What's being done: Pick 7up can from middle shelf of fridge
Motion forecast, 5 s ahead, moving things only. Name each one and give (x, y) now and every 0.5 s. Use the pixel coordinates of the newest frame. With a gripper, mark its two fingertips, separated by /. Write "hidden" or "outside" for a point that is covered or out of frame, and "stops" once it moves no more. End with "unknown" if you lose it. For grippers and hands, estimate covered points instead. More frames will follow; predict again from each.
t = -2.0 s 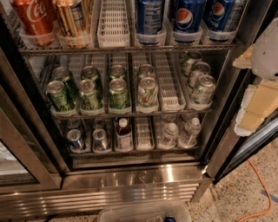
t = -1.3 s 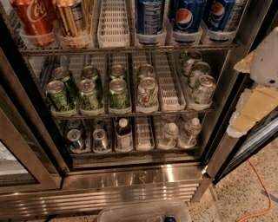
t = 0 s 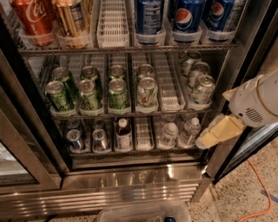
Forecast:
robot gripper with yellow fingers: (198, 145)/(223, 95) (179, 151)/(212, 107) (160, 154)/(203, 118) (163, 149)/(205, 118) (165, 144)/(208, 119) (165, 138)/(209, 118) (161, 132)/(209, 114) (174, 122)/(228, 108) (177, 119)/(232, 108) (173, 118)/(228, 109) (164, 116)/(219, 108)

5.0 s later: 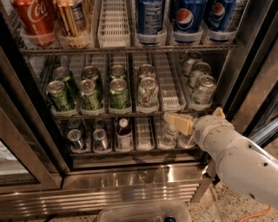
robot gripper with yellow fingers: (164, 116)/(219, 108) (159, 117)/(213, 109) (156, 118)/(209, 109) (159, 113)/(206, 109) (165, 109)/(202, 108) (165, 107)/(204, 107) (165, 105)/(208, 104) (170, 104)/(208, 103) (182, 100)/(208, 102) (184, 99)/(209, 101) (186, 96)/(210, 99)

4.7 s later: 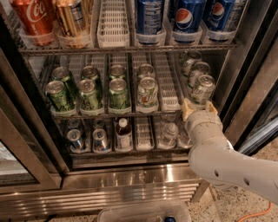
white 7up can: (202, 90) (201, 90) (200, 89) (199, 88) (199, 88) (199, 88) (200, 89) (200, 89) (200, 88) (200, 85) (200, 82)
robot gripper with yellow fingers: (185, 99)/(209, 101) (186, 95)/(210, 98) (187, 91)/(212, 95) (186, 88)/(212, 92) (185, 85)/(212, 90) (186, 86)/(213, 91) (187, 87)/(213, 92) (187, 88)/(214, 93) (187, 87)/(214, 91) (187, 85)/(215, 88) (187, 82)/(215, 86)

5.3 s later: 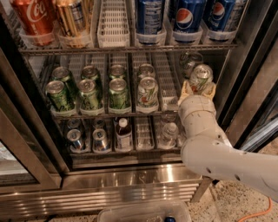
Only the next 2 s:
white 7up can: (200, 80) (203, 79) (208, 80) (211, 80) (212, 78)
robot gripper with yellow fingers: (186, 81)/(215, 84) (189, 80)/(218, 83) (192, 82)/(222, 84) (194, 82)/(225, 85) (195, 79)/(225, 83)

